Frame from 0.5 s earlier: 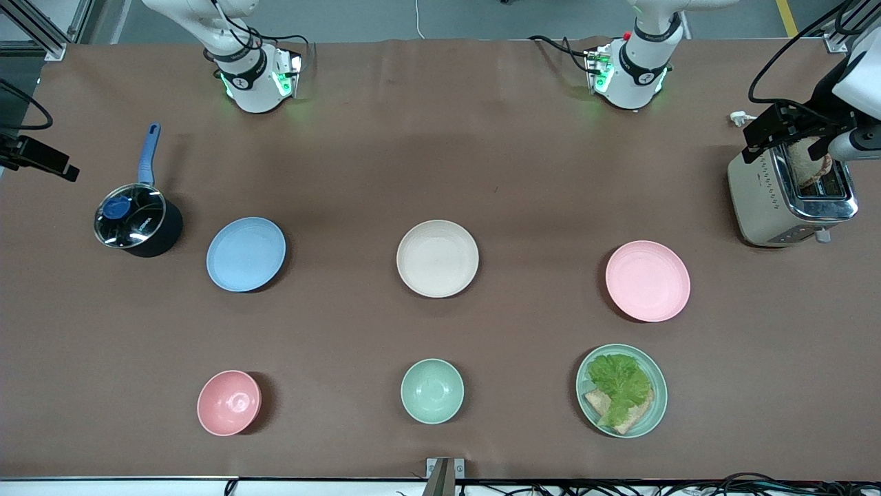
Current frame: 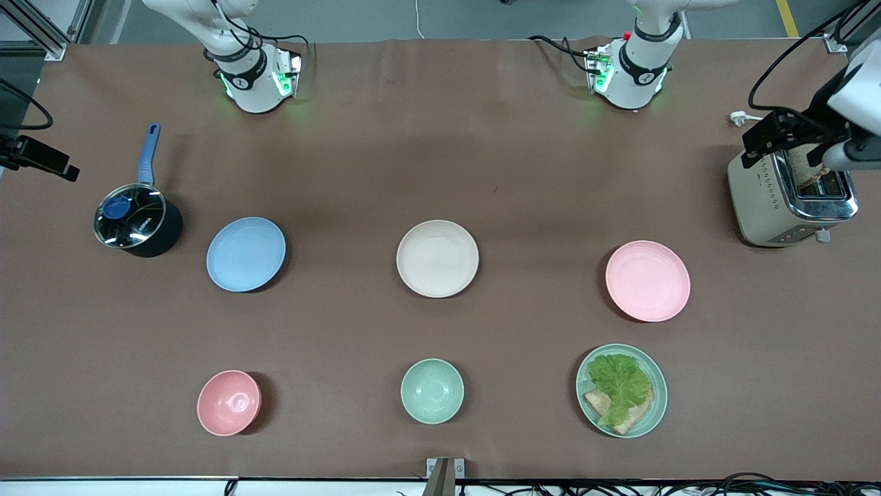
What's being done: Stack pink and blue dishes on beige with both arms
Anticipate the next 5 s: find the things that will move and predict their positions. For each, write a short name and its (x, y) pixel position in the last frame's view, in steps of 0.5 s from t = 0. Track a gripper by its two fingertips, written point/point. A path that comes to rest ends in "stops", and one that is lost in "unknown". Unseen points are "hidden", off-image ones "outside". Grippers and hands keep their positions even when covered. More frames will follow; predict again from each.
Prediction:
pink plate: (647, 281) (647, 281) (647, 281) (647, 281) (647, 281) (647, 281) (631, 283) (577, 282) (508, 262) (467, 249) (452, 249)
blue plate: (246, 254) (246, 254) (246, 254) (246, 254) (246, 254) (246, 254) (247, 254) (239, 254) (243, 257) (302, 264) (333, 263)
robot's left gripper: (743, 166)/(803, 165) (748, 233)/(796, 238) (703, 257)/(736, 263) (687, 272)/(709, 277) (684, 280)/(698, 283) (683, 282)/(690, 284) (677, 286)/(679, 287) (618, 284)/(620, 284) (542, 257)/(544, 257) (503, 246)/(504, 246) (487, 244)/(488, 244)
robot's right gripper: (22, 166)/(75, 176) (68, 207)/(115, 208) (137, 252)/(174, 246) (170, 268)/(201, 260) (193, 269)/(216, 262) (203, 266)/(220, 261) (217, 261)/(220, 260) (202, 259)/(204, 259) (195, 256)/(197, 256) (270, 260)/(271, 260) (297, 261)/(299, 261)

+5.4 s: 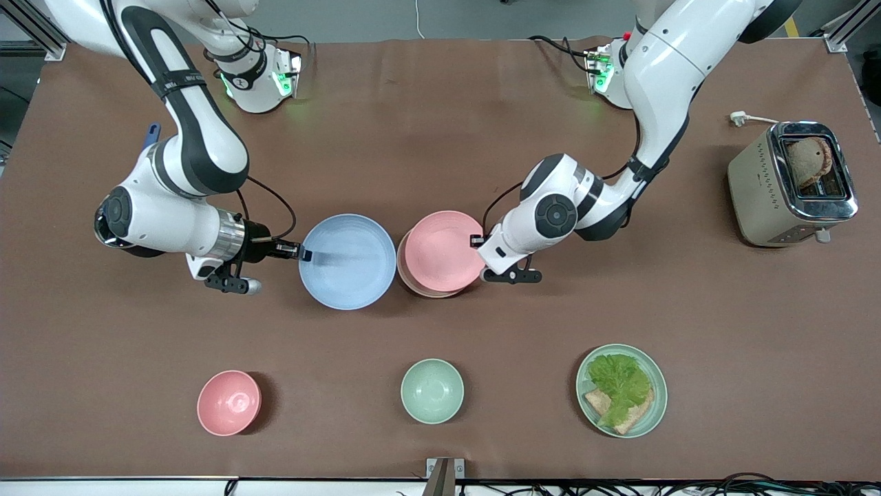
blue plate: (348, 262) (353, 260) (358, 258) (397, 253) (422, 250) (429, 251) (432, 253) stops
robot's left gripper: (484, 248)/(486, 248) (475, 247)/(477, 247) (468, 256)/(488, 257) (514, 273)/(556, 271) (598, 273)/(650, 269) (666, 234)/(728, 233) (728, 183)/(794, 188) (750, 145)/(814, 150) (755, 135)/(818, 139) (749, 157)/(810, 160) (737, 151)/(798, 153)
robot's right gripper: (307, 256)/(309, 256) (314, 254)/(316, 254) (318, 253)/(319, 253) (358, 247)/(359, 247) (389, 241)/(391, 241) (394, 243)/(396, 244) (383, 245)/(403, 249) (287, 233)/(323, 236) (86, 205)/(132, 219) (13, 162)/(68, 173) (14, 169)/(69, 180)

